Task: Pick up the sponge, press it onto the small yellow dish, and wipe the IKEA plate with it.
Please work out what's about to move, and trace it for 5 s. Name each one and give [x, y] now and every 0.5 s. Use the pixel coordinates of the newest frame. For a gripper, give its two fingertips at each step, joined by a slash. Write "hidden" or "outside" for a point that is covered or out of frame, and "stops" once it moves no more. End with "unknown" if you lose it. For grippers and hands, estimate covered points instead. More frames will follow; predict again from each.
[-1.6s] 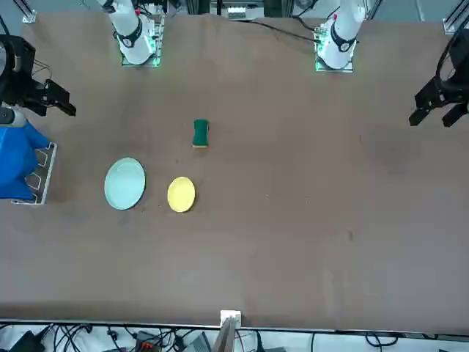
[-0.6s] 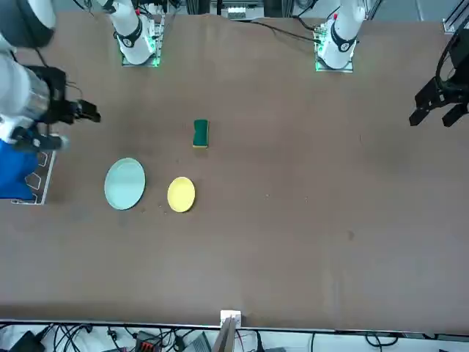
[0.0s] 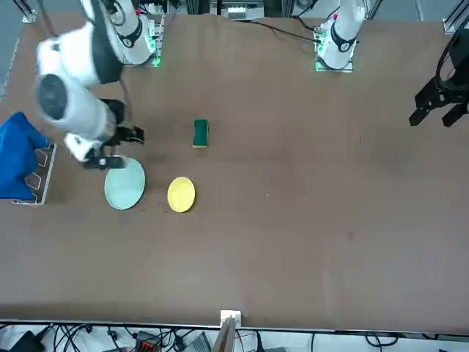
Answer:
green and yellow sponge: [201, 133] [201, 133] [201, 133] [201, 133] [201, 133] [201, 133] [200, 133] [194, 136] [180, 143] [167, 152] [163, 164]
left gripper: [142, 142]/[119, 142] [183, 134]/[163, 134] [209, 130]/[191, 131] [211, 131]/[193, 132] [210, 133]/[193, 133] [207, 133]/[194, 133] [204, 133]/[196, 133] [198, 136]/[189, 135] [185, 142]/[175, 142] [172, 151]/[162, 150] [169, 162]/[159, 163]

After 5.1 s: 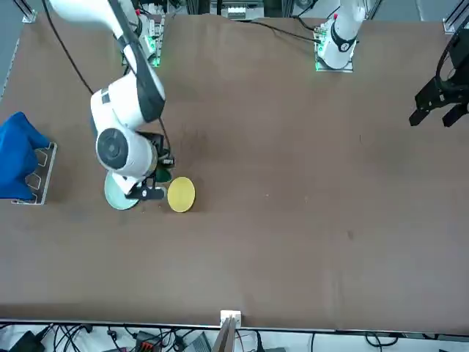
green and yellow sponge: [163, 168] [161, 176] [162, 182] [165, 183] [171, 189] [178, 192] stops
left gripper: [169, 166]/[158, 166] [167, 175]/[156, 175] [167, 181]/[158, 182] [170, 183]/[160, 183] [176, 189]/[167, 189] [183, 192]/[174, 192] stops

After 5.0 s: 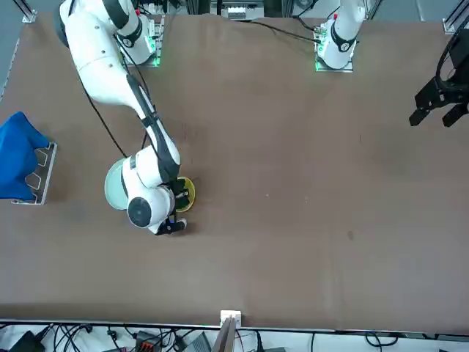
green and yellow sponge: [180, 194] [162, 191] [144, 189] [126, 192] [127, 187] [126, 183] [118, 182] [111, 183] [111, 191] [124, 196] [132, 193]
left gripper: [185, 194]/[176, 194] [168, 191]/[158, 191] [151, 188]/[140, 188] [131, 189]/[121, 190] [132, 184]/[122, 185] [130, 180]/[121, 181] [122, 179]/[113, 180] [116, 180]/[107, 182] [116, 188]/[107, 190] [129, 194]/[119, 194] [137, 191]/[128, 191]

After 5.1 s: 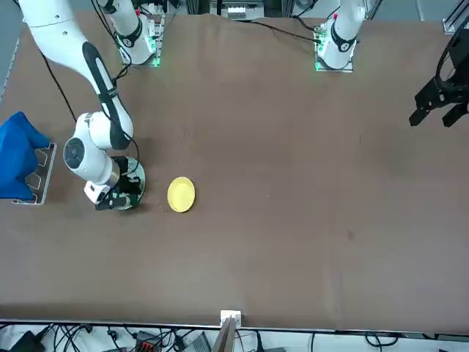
green and yellow sponge: [134, 192] [136, 180] [129, 176] [121, 178] [118, 188] [126, 193] [133, 190] [136, 183] [132, 176] [123, 175] [118, 180]
left gripper: [139, 191]/[130, 191] [141, 178]/[132, 178] [133, 174]/[124, 174] [125, 176]/[116, 176] [124, 186]/[114, 186] [131, 192]/[122, 192] [139, 189]/[130, 188] [142, 181]/[133, 181] [137, 174]/[127, 174] [128, 173]/[118, 174] [123, 178]/[113, 179]

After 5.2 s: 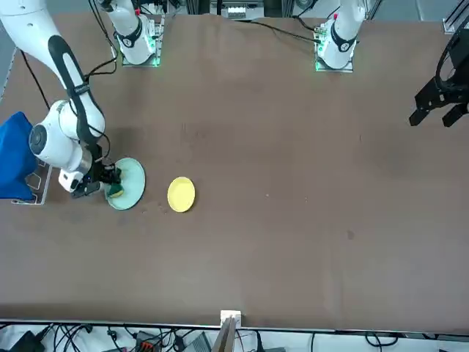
green and yellow sponge: [116, 183] [119, 191] [129, 193] [125, 186] [125, 167] [149, 150] [169, 143] [186, 138] [194, 136] stops
left gripper: [120, 180]/[111, 181] [125, 190]/[115, 190] [134, 192]/[124, 191] [130, 185]/[119, 185] [130, 166]/[120, 165] [154, 149]/[144, 148] [174, 142]/[164, 142] [191, 136]/[182, 136] [199, 135]/[190, 135] [198, 136]/[187, 135] [196, 138]/[181, 136]

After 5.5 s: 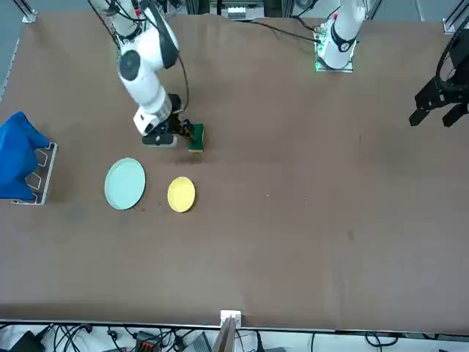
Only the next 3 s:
left gripper: [193, 139]/[175, 136] [155, 148]/[133, 145] [117, 156]/[90, 154] [76, 142]/[45, 138] [64, 138]/[33, 136] [61, 134]/[30, 135] [61, 133]/[30, 134]

